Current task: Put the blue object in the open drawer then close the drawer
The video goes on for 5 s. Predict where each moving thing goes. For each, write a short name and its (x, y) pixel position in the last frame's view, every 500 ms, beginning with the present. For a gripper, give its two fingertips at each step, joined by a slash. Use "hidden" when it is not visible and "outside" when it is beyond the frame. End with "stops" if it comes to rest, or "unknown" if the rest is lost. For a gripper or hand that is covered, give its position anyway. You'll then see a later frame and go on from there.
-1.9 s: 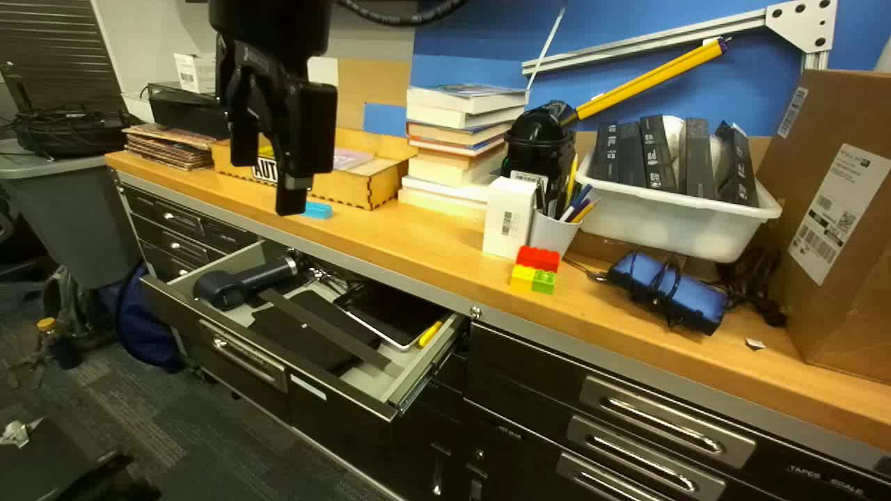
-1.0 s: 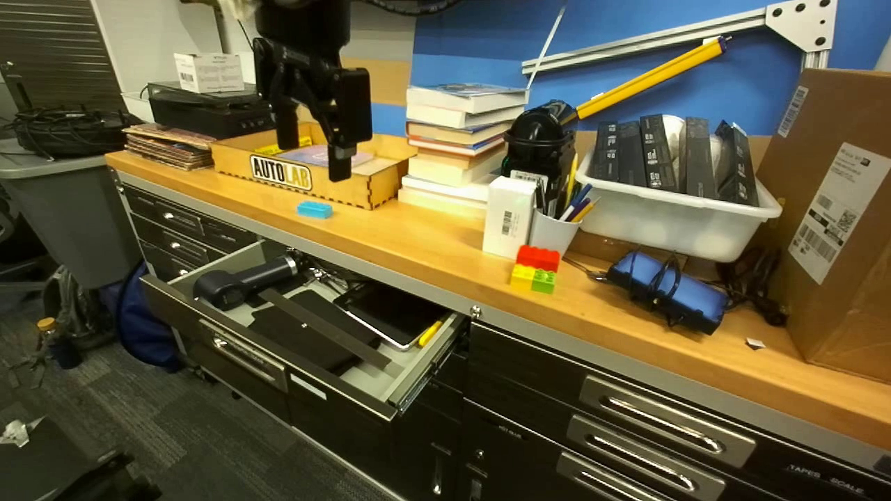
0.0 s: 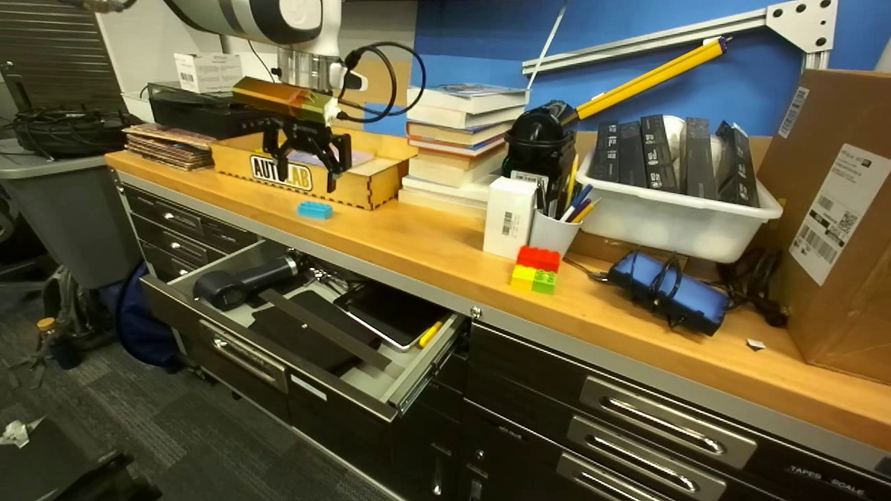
blue toy brick: (315, 210) (315, 210) (315, 210) (314, 210) (313, 209) (311, 209) (318, 232) (326, 256) (331, 280) (326, 300) (324, 313)
gripper: (332, 192)/(287, 181) (318, 194)/(275, 189) (325, 194)/(285, 195) (338, 202)/(300, 204) (333, 211)/(304, 212) (330, 210)/(300, 210) (356, 225)/(326, 223) (363, 249)/(334, 244) (351, 282)/(323, 275) (345, 307)/(316, 300) (343, 311)/(314, 304)

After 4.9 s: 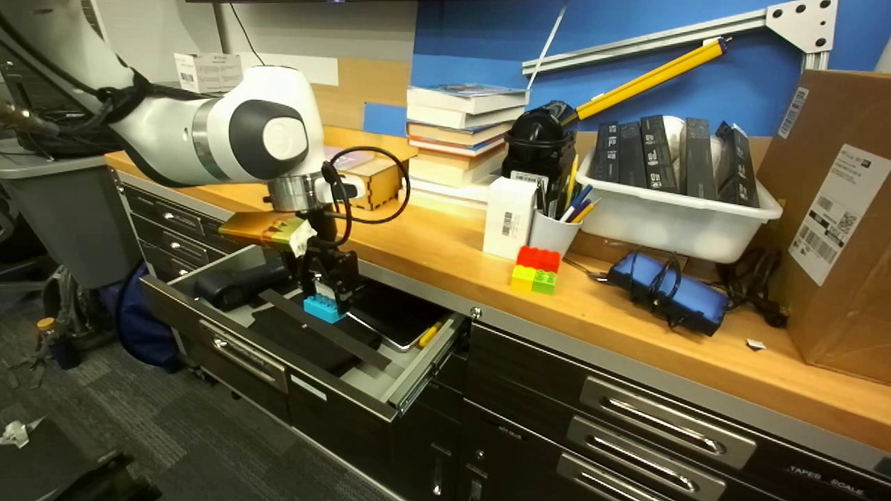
blue toy brick: (323, 309) (327, 324) (330, 335) (330, 335) (330, 335) hidden hidden hidden (347, 326) (359, 312) hidden
black drawer with metal handle: (303, 337) (303, 337) (303, 337) (303, 337) (303, 337) (303, 337) (303, 337) (303, 337) (314, 332) (328, 324) (338, 320)
gripper: (343, 311)/(314, 304) (344, 310)/(309, 301) (347, 286)/(312, 271) (363, 281)/(328, 260) (319, 366)/(285, 330) (347, 408)/(313, 371) (346, 412)/(312, 374) (327, 432)/(289, 394) (339, 413)/(316, 392) (329, 364)/(328, 362) (336, 348)/(335, 347)

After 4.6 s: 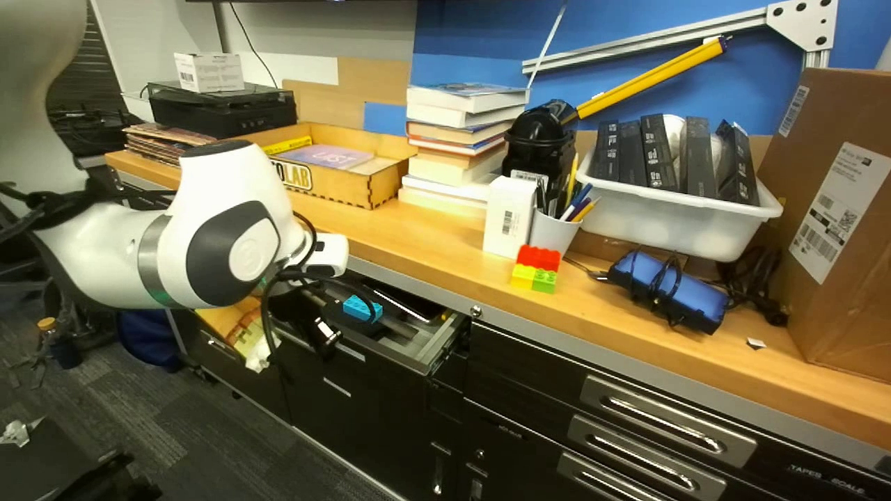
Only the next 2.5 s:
black drawer with metal handle: (331, 323) (340, 319) (348, 316) (356, 311) stops
gripper: (326, 359)/(326, 359) (340, 344)/(339, 344) (358, 328)/(357, 328) (368, 319)/(367, 319) (374, 313)/(373, 313) (359, 312)/(350, 308)

